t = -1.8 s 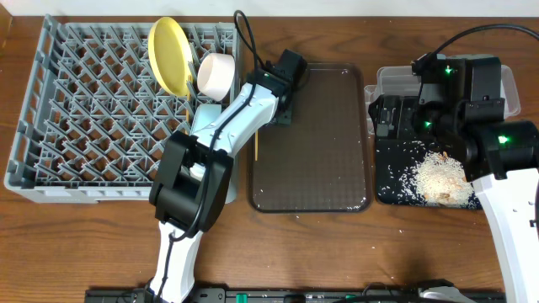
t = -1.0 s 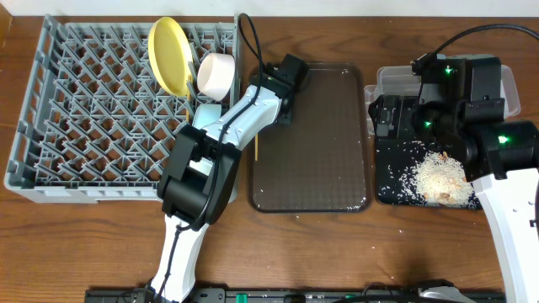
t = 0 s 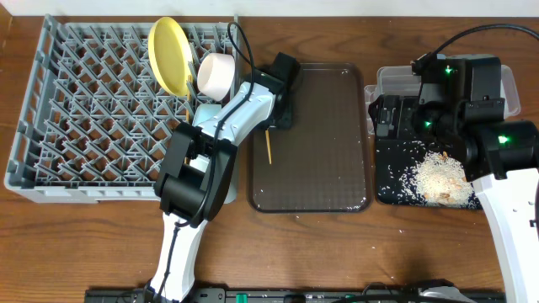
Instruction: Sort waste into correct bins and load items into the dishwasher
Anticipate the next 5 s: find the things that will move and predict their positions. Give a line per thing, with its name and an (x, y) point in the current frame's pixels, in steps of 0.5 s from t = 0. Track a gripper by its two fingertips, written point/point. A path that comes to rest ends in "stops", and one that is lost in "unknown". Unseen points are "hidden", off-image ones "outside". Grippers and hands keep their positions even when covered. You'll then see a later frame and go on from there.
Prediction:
wooden chopstick: (265, 120) (272, 119) (235, 121) (198, 123) (174, 120) (176, 129) (185, 137) stops
robot's left gripper: (264, 120)/(282, 121) (273, 123)/(279, 123) (276, 128)/(277, 128) (211, 103)/(213, 103) (157, 109)/(159, 109) (166, 114)/(170, 114) (159, 115)/(183, 117) (136, 117)/(183, 113) (186, 161)/(230, 167) (181, 137)/(226, 143) (144, 133)/(189, 137)

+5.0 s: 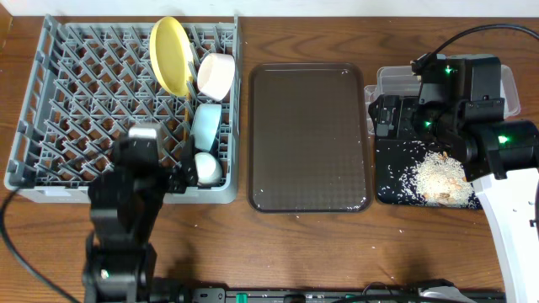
robot's left gripper: (144, 133)/(189, 137) (135, 162)/(180, 163) (143, 170)/(185, 172) stops
robot's right gripper: (371, 108)/(416, 109) (371, 108)/(416, 109) (371, 108)/(416, 109) (371, 108)/(416, 109) (371, 108)/(416, 109) (371, 109)/(416, 108) (375, 119)/(424, 104) (378, 175)/(426, 158) (374, 177)/(422, 162) (369, 183)/(413, 167) (369, 183)/(413, 167)

